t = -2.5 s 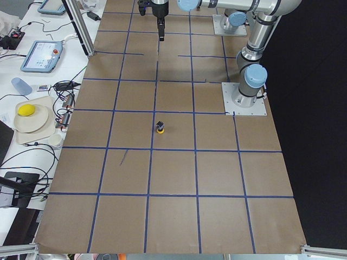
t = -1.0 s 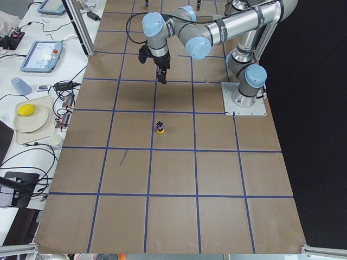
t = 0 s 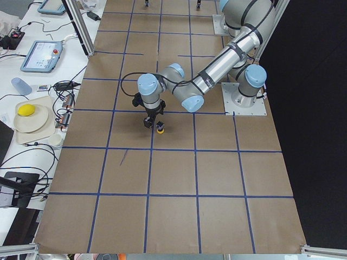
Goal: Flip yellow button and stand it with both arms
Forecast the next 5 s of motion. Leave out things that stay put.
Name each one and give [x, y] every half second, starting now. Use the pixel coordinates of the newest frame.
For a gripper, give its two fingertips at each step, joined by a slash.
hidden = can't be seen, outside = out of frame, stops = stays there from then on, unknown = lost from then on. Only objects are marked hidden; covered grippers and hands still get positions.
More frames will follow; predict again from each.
yellow and black push button: [160, 127] [160, 127] [160, 127] [160, 122] [160, 117] [160, 108] hidden hidden hidden hidden hidden
robot's left gripper: [152, 127]/[161, 115] [155, 130]/[164, 118] [156, 130]/[165, 119] [158, 131]/[165, 122] [159, 129]/[163, 124] [160, 112]/[163, 106] [162, 69]/[164, 62] [166, 21]/[166, 14] outside outside outside

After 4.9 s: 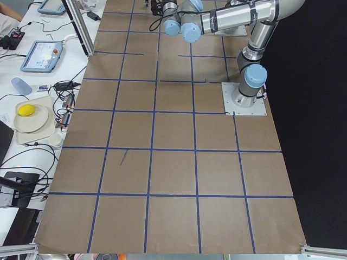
robot's left gripper: outside outside outside outside outside outside outside [169, 12]/outside [169, 36]/[169, 20] [163, 49]/[163, 35] [162, 48]/[162, 36]

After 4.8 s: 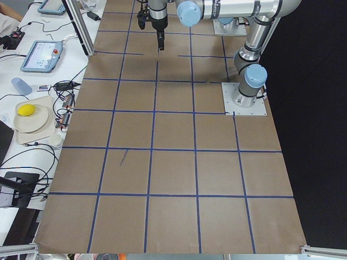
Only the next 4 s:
robot's left gripper: [162, 50]/[162, 37] [161, 45]/[161, 34] stops

